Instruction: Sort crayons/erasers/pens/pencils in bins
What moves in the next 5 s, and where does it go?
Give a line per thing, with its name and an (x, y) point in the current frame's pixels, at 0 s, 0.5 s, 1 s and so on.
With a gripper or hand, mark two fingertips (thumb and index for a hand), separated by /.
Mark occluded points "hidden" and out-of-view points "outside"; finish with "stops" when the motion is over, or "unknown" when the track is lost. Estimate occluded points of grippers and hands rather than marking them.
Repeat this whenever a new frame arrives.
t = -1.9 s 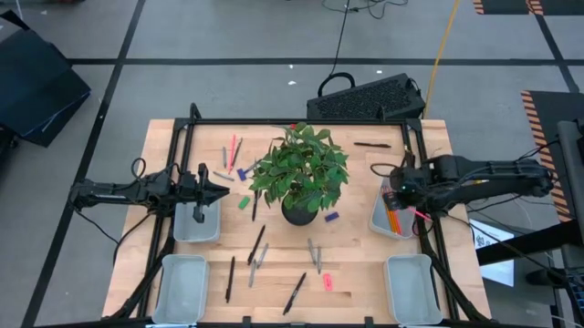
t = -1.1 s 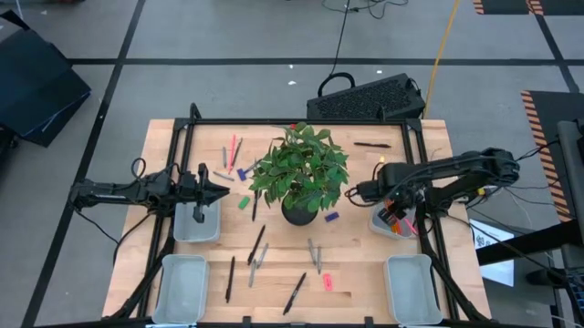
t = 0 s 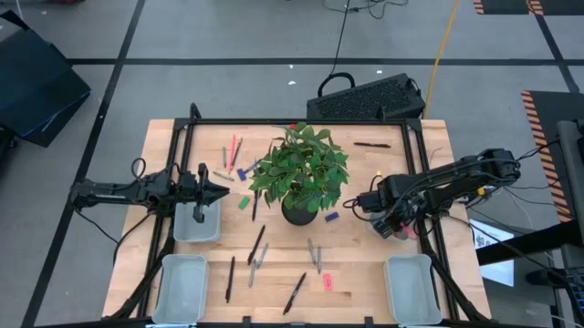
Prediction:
pink pencil: (398, 216) (398, 219) (394, 217) (391, 216) (384, 204) stops
grey plastic bin: (393, 210) (392, 210) (392, 211) (392, 211) (387, 201) stops
human hand: outside outside outside outside outside outside outside outside (394, 323)/(396, 306) (385, 322)/(386, 306) (380, 322)/(380, 307)
robot's left gripper: (230, 191)/(230, 193) (230, 191)/(230, 193) (230, 191)/(230, 193) (230, 191)/(230, 193) (230, 191)/(230, 193) (230, 191)/(230, 193) (230, 190)/(230, 193) (228, 188)/(228, 190) (225, 179)/(225, 182) (231, 161)/(232, 163) (244, 162)/(244, 164)
robot's right gripper: (402, 229)/(407, 226) (402, 229)/(403, 229) (394, 220)/(396, 220) (387, 196)/(395, 195) (368, 176)/(373, 176) (369, 153)/(373, 150) (359, 148)/(362, 142) (359, 142)/(361, 136) (367, 146)/(367, 140) (363, 149)/(362, 143) (359, 149)/(358, 148)

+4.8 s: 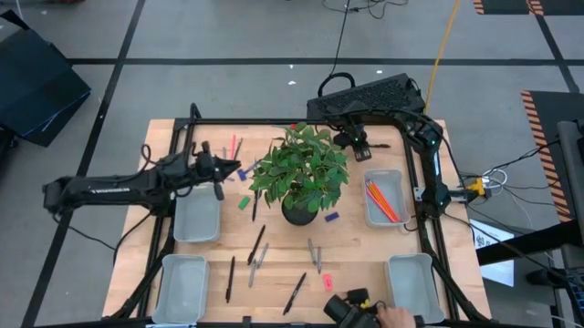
black pen: (372, 145) (359, 140) (343, 124) (326, 108) (322, 113) (326, 115) (325, 115) (319, 111) (285, 100) (235, 155) (211, 200)
robot's left gripper: (241, 162)/(242, 164) (241, 155)/(242, 158) (232, 121)/(238, 134) (259, 93)/(262, 106) (314, 102)/(314, 117) (316, 106)/(316, 120) (332, 104)/(332, 120) (334, 113)/(334, 115) (287, 100)/(288, 102) (236, 156)/(239, 156) (206, 203)/(209, 204)
robot's right gripper: (360, 150)/(359, 146) (352, 149)/(352, 148) (344, 127)/(344, 125) (336, 95)/(336, 93) (329, 106)/(329, 105) (328, 108)/(329, 106) (330, 104)/(330, 102) (330, 105)/(330, 101) (352, 99)/(354, 83) (356, 110)/(358, 94) (371, 118)/(372, 104)

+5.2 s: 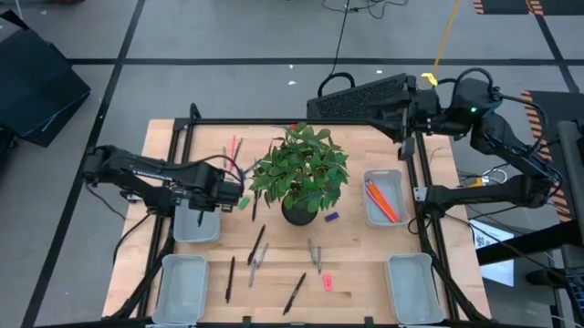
black pen: (203, 209) (200, 213) (197, 217) (194, 220) stops
black pen: (255, 203) (255, 203) (255, 203) (255, 203) (255, 203) (255, 203) (254, 202) (245, 199) (252, 214) (258, 229) (260, 236)
robot's left gripper: (200, 208)/(203, 208) (199, 216)/(202, 216) (186, 217)/(196, 220) (233, 192)/(244, 192) (250, 190)/(261, 191) (253, 195)/(260, 196) (254, 193)/(256, 193) (246, 188)/(247, 188) (195, 196)/(195, 196) (242, 204)/(242, 204) (258, 226)/(263, 229)
robot's right gripper: (365, 120)/(366, 107) (353, 120)/(354, 107) (351, 121)/(352, 105) (352, 121)/(353, 105) (352, 122)/(354, 105) (353, 111)/(357, 96) (354, 106)/(358, 91) (354, 105)/(359, 89) (357, 95)/(364, 81) (356, 102)/(362, 89) (355, 106)/(361, 92)

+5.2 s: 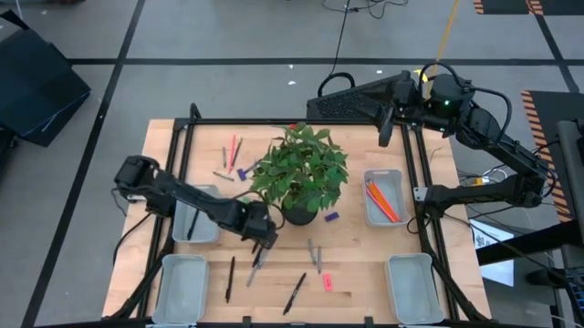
black pen: (259, 236) (255, 233) (252, 229) (252, 226) (241, 221) (217, 217) (198, 214) stops
robot's left gripper: (257, 230)/(262, 233) (258, 227)/(263, 231) (249, 223)/(254, 225) (250, 224)/(251, 224) (235, 208)/(236, 208) (198, 197)/(199, 197) (202, 203)/(205, 204) (205, 208)/(213, 214) (245, 228)/(249, 234) (254, 235)/(259, 241) (266, 230)/(272, 234)
robot's right gripper: (355, 108)/(361, 94) (355, 108)/(361, 94) (355, 108)/(361, 94) (355, 108)/(361, 94) (355, 101)/(361, 87) (349, 98)/(355, 86) (339, 96)/(346, 86) (332, 112)/(339, 100) (356, 161)/(356, 147) (372, 183)/(370, 169) (363, 179)/(362, 165)

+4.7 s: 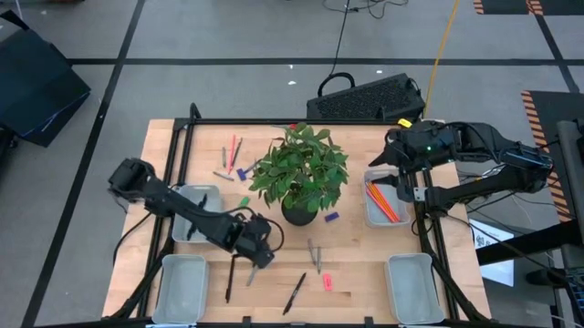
black pen: (262, 247) (262, 247) (257, 245) (255, 243) (220, 226) (200, 217) (206, 221) (213, 223) stops
robot's left gripper: (263, 237)/(267, 243) (264, 230)/(270, 235) (258, 234)/(262, 237) (257, 230)/(259, 231) (224, 204)/(226, 205) (203, 196)/(205, 197) (203, 209)/(208, 211) (235, 175)/(244, 182) (257, 160)/(262, 170) (261, 164)/(266, 173) (262, 169)/(263, 170)
robot's right gripper: (370, 182)/(369, 167) (360, 179)/(359, 165) (357, 179)/(356, 164) (357, 179)/(356, 164) (357, 179)/(355, 164) (355, 178)/(354, 163) (351, 170)/(351, 154) (349, 167)/(349, 152) (344, 159)/(344, 143) stops

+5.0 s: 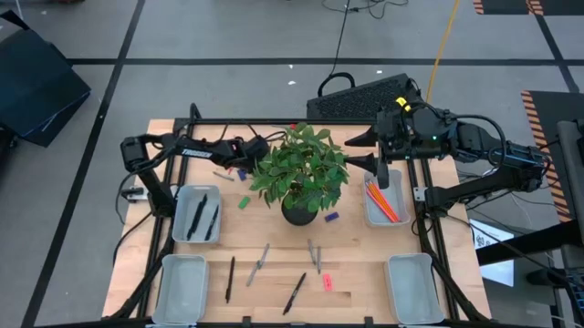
black pen: (265, 159) (248, 176) (232, 192) (218, 206) (206, 218) stops
robot's left gripper: (262, 169)/(263, 170) (254, 174)/(255, 175) (218, 205)/(219, 205) (197, 209)/(199, 210) (199, 214)/(201, 215) (190, 225)/(199, 230) (212, 219)/(222, 220) (248, 210)/(256, 205) (266, 213)/(270, 219) (265, 248)/(265, 258) (239, 277)/(245, 284)

